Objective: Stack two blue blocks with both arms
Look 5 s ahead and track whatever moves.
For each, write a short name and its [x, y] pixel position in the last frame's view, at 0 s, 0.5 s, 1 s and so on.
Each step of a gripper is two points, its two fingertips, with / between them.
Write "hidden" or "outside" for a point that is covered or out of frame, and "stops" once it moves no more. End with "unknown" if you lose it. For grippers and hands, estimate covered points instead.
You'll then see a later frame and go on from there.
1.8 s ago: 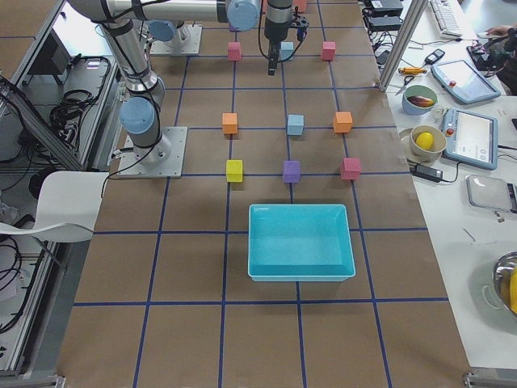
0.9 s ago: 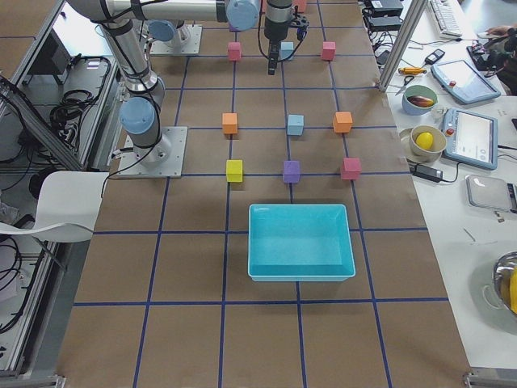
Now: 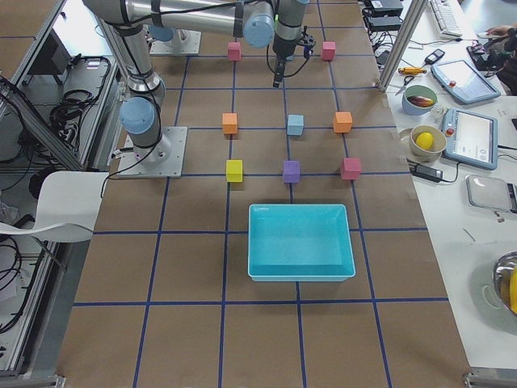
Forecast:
light blue block: [296, 124] [296, 124] [296, 124] [295, 124] [295, 124] [286, 114] [272, 99] [258, 84] stops
robot's left gripper: outside outside outside outside outside outside outside outside outside [295, 0]/[297, 10] [296, 23]/[298, 34]
robot's right gripper: [278, 71]/[276, 86] [300, 95]/[300, 110] [303, 112]/[304, 127] [300, 117]/[301, 132] [299, 122]/[299, 131] [292, 105]/[292, 113] [269, 77]/[267, 84] [259, 76]/[258, 82] stops

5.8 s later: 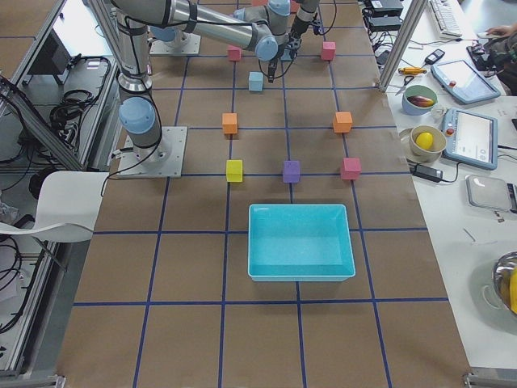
light blue block: [287, 51] [286, 50] [285, 49] [283, 49] [273, 56] [263, 63] [255, 69] stops
robot's left gripper: [290, 44]/[291, 54] [288, 48]/[289, 55] [290, 44]/[291, 50] [283, 47]/[283, 53] [265, 60]/[265, 67] [259, 65]/[259, 72] [259, 67]/[258, 75] [259, 66]/[258, 76] [264, 56]/[264, 68] [270, 17]/[272, 28] outside/[270, 9]
robot's right gripper: [274, 68]/[271, 82] [273, 64]/[271, 79] [271, 66]/[270, 81] [273, 62]/[272, 78] [273, 60]/[272, 76] stops

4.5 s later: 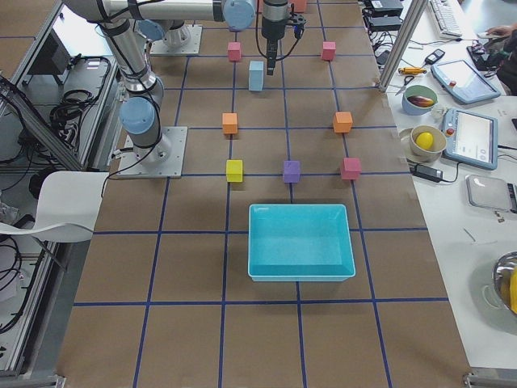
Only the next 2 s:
robot's left gripper: [270, 15]/[272, 26] outside/[271, 9] outside outside outside

